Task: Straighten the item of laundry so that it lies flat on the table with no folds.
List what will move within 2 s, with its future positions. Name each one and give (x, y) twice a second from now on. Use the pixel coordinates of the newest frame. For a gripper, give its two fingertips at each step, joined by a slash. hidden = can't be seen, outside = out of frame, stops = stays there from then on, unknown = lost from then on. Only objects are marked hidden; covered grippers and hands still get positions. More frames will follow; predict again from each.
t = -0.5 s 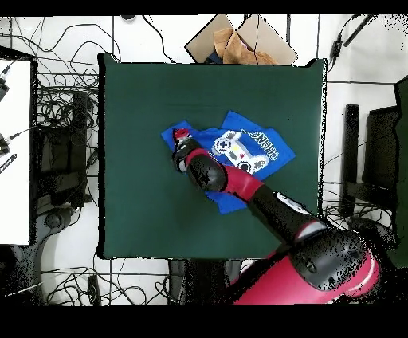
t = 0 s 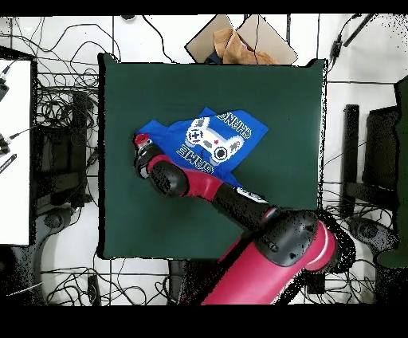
gripper: (130, 137)/(130, 137) (121, 151)/(121, 151) (138, 160)/(138, 160) (157, 169)/(157, 169) (175, 172)/(175, 172)

